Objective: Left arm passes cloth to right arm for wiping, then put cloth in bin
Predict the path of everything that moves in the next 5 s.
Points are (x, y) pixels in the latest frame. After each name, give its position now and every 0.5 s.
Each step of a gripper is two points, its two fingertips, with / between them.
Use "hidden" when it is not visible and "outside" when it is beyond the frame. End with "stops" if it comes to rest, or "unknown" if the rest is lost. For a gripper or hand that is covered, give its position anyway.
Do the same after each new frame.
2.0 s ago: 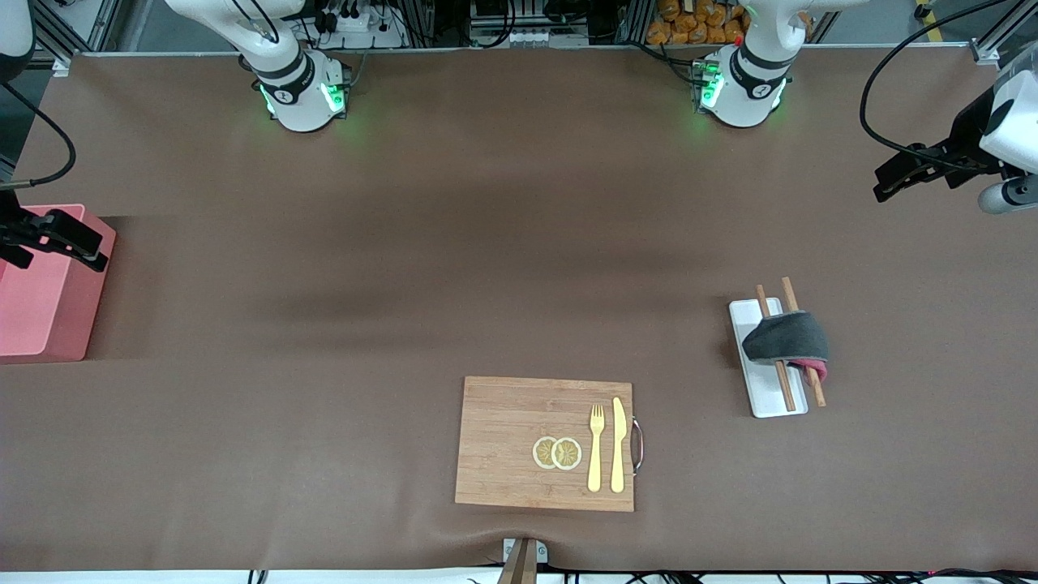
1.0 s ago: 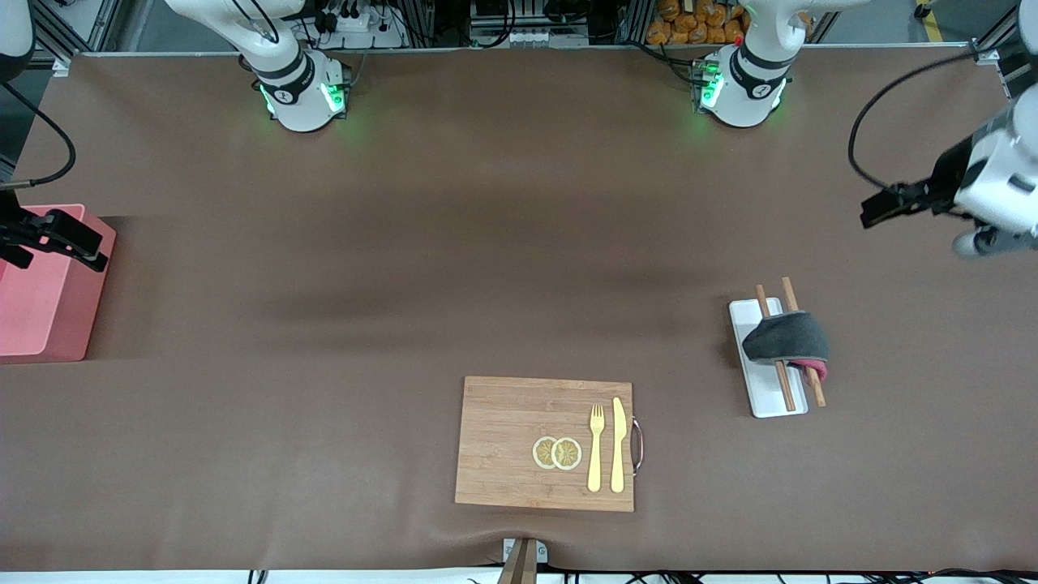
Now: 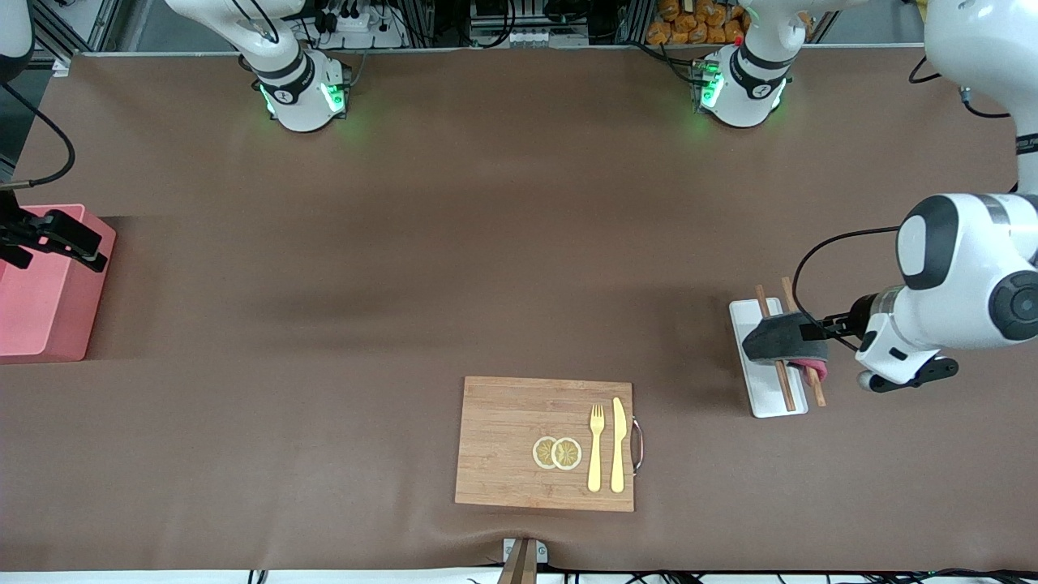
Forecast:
grey and pink cloth: (787, 341) (787, 341) (787, 341) (787, 341) (787, 341) (787, 341) (787, 343) (710, 328) (634, 313) (540, 296) (448, 286)
robot's left gripper: (807, 330)/(854, 318) (791, 329)/(829, 321) (792, 328)/(818, 322) (795, 327)/(812, 323) (796, 327)/(809, 324) (802, 327)/(804, 326) (801, 330)/(803, 329) (771, 313)/(774, 313) (661, 281)/(664, 280) (530, 261)/(533, 260) (429, 258)/(431, 256)
robot's right gripper: (30, 262)/(100, 266) (29, 263)/(98, 266) (29, 263)/(98, 266) (28, 263)/(97, 266) (28, 263)/(97, 267) (34, 266)/(102, 270) (49, 270)/(116, 273) (85, 259)/(143, 275) (166, 239)/(200, 271) (267, 233)/(282, 283) (346, 253)/(361, 305)

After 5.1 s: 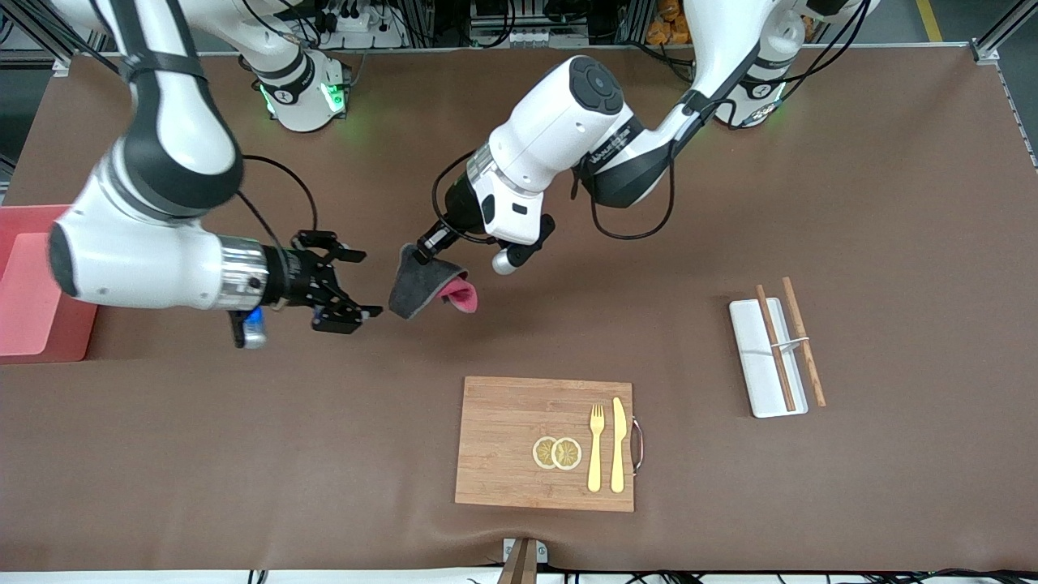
grey and pink cloth: (430, 286) (417, 282) (421, 281) (412, 287) (382, 304) (347, 322) (271, 324) (183, 331) (151, 346) (200, 346) (287, 339)
robot's left gripper: (420, 257)/(421, 256) (401, 251)/(402, 249) (402, 256)/(404, 255) (402, 268)/(414, 253) (515, 287)/(545, 248) (696, 309)/(739, 280) (817, 310)/(872, 294) (862, 280)/(921, 266) (882, 241)/(948, 230) (875, 225)/(941, 216) (875, 226)/(940, 217)
robot's right gripper: (364, 258)/(379, 308) (407, 267)/(422, 311) (420, 286)/(422, 291) (417, 290)/(418, 292) (377, 307)/(378, 309) (340, 329)/(341, 330) (259, 335)/(261, 336) (102, 347)/(104, 347) (120, 355)/(122, 355) (193, 356)/(195, 356) (283, 352)/(284, 353)

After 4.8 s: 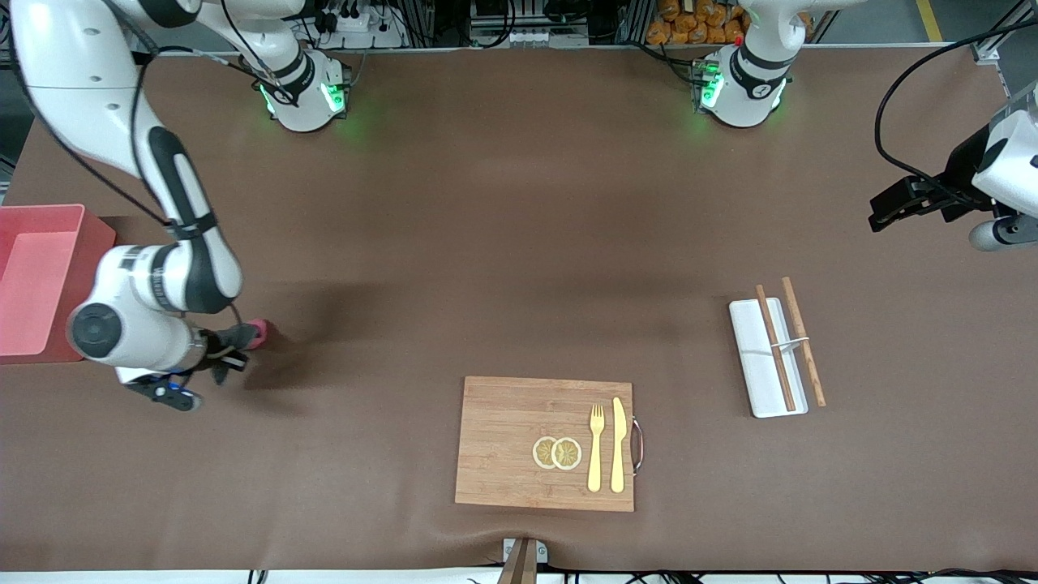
grey and pink cloth: (238, 344) (337, 335) (348, 336) (208, 330) (45, 302) (39, 307) (35, 312) stops
robot's right gripper: (235, 356)/(236, 357) (332, 345)/(333, 346) (337, 344)/(338, 345) (195, 335)/(197, 336) (17, 308)/(19, 309) outside outside/(1, 296) outside/(6, 295) outside (14, 303)/(68, 304) (77, 287)/(136, 289)

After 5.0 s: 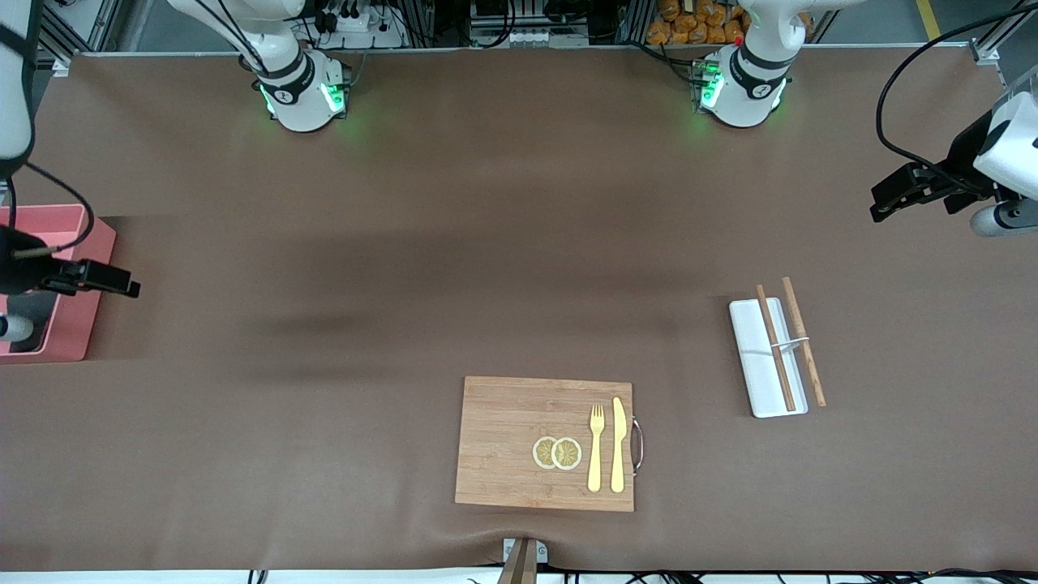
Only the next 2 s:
robot's right gripper: (77, 289)/(134, 290) (59, 246)/(124, 246) (68, 264)/(131, 265) (34, 260)/(101, 261) (35, 255)/(103, 257)

